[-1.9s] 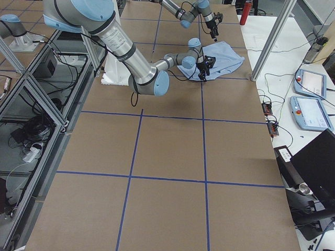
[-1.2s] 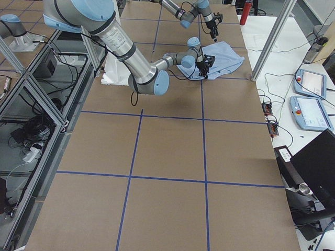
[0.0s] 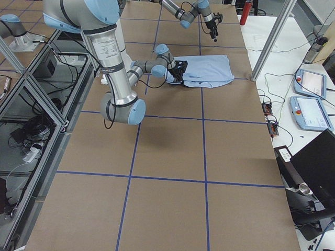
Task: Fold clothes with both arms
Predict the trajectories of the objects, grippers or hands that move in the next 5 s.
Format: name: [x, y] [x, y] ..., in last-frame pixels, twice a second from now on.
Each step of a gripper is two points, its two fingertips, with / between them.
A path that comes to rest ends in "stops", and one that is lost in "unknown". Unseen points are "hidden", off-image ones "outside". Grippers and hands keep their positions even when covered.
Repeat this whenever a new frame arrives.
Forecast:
light blue shirt: [201, 71] [198, 74] [194, 76] [191, 78] [191, 78] [191, 78] [190, 79] [188, 80] [187, 81] stops
robot's right gripper: [184, 83]/[183, 83] [172, 88]/[172, 89] [168, 82]/[167, 90] [160, 80]/[162, 89] [159, 84]/[161, 88] [159, 84]/[160, 87] [159, 84]/[160, 86] [160, 85]/[160, 85] [155, 93]/[155, 93] [150, 91]/[149, 94] [160, 76]/[159, 85]

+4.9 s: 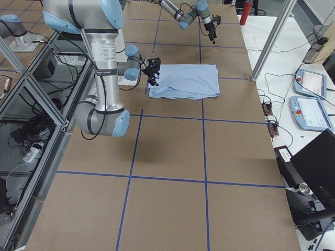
robot's left gripper: [215, 39]/[214, 45] [215, 39]/[214, 45] [215, 40]/[213, 45] [215, 40]/[213, 45] [215, 40]/[213, 45] [214, 40]/[213, 46] [214, 40]/[213, 46] [214, 40]/[213, 45] [208, 42]/[207, 45] [184, 43]/[184, 44] [168, 50]/[170, 50]
robot's right gripper: [158, 77]/[157, 86] [171, 79]/[171, 87] [171, 84]/[171, 89] [171, 85]/[170, 87] [172, 85]/[172, 85] [172, 89]/[172, 89] [172, 95]/[172, 95] [173, 91]/[173, 95] [175, 79]/[174, 90] stops

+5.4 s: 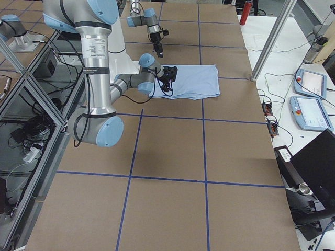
robot's left gripper: [160, 57]/[163, 58] [155, 62]/[157, 64] [153, 64]/[155, 66] [152, 65]/[154, 67] [152, 67]/[154, 69] stops
robot's right gripper: [174, 78]/[172, 90] [174, 78]/[172, 91] [174, 79]/[172, 91] [174, 79]/[172, 91] [174, 79]/[172, 91] [174, 80]/[172, 92] [173, 79]/[169, 91] [166, 80]/[160, 89] [159, 82]/[152, 90] [155, 85]/[149, 92] [155, 86]/[148, 93]

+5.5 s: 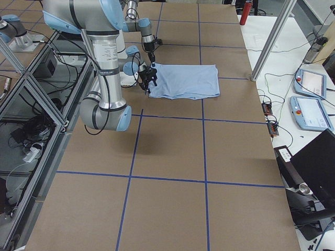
light blue shirt: [185, 82] [185, 82] [185, 81] [179, 79] [172, 77] [167, 74] [169, 75] [171, 76] [174, 77] stops
robot's left gripper: [154, 67]/[154, 68] [154, 67]/[154, 67] [154, 67]/[154, 67] [152, 56]/[152, 56] [149, 41]/[149, 41] [152, 42]/[152, 42] [166, 48]/[166, 48] [177, 52]/[177, 52] [181, 57]/[182, 57] [184, 62]/[185, 62] [185, 62]/[185, 63]
robot's right gripper: [156, 86]/[149, 93] [156, 88]/[152, 91] [155, 87]/[155, 88] [157, 77]/[156, 78] [146, 62]/[145, 62] [150, 61]/[150, 62] [167, 68]/[166, 68] [177, 74]/[176, 74] [182, 77]/[181, 77] [183, 79]/[183, 80] [184, 80]/[183, 81]

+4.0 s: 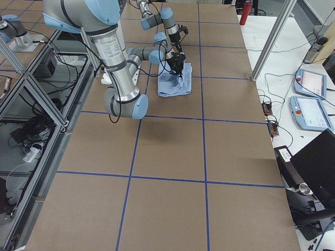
robot's left gripper: [181, 56]/[182, 57] [184, 62]/[184, 62] [185, 62]/[185, 63] [186, 62]/[186, 62] [187, 60]/[187, 62] [189, 53]/[190, 58] [190, 53]/[190, 57] [190, 52]/[190, 57] [189, 52]/[190, 57] [189, 53]/[189, 57] [183, 59]/[184, 63]
robot's right gripper: [182, 77]/[181, 77] [183, 79]/[183, 80] [184, 80]/[183, 81] [185, 81]/[185, 81] [187, 78]/[184, 82] [179, 73]/[176, 81] [175, 76]/[175, 83] [181, 78]/[181, 85] [194, 81]/[194, 88] [205, 81]/[205, 89] [208, 78]/[208, 87]

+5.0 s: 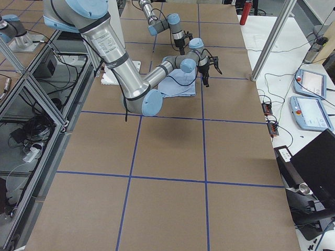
robot's left gripper: [184, 58]/[184, 63] [182, 63]/[183, 68] [188, 62]/[189, 68] [198, 60]/[200, 66] [201, 56]/[202, 61] stops
robot's right gripper: [208, 78]/[208, 87] [207, 78]/[208, 87] [207, 78]/[207, 87] [207, 77]/[207, 87] [201, 74]/[200, 83] [194, 80]/[193, 88] [193, 83]/[192, 88] [193, 87]/[193, 87] [196, 87]/[196, 87] [201, 88]/[201, 89] [202, 83]/[202, 87]

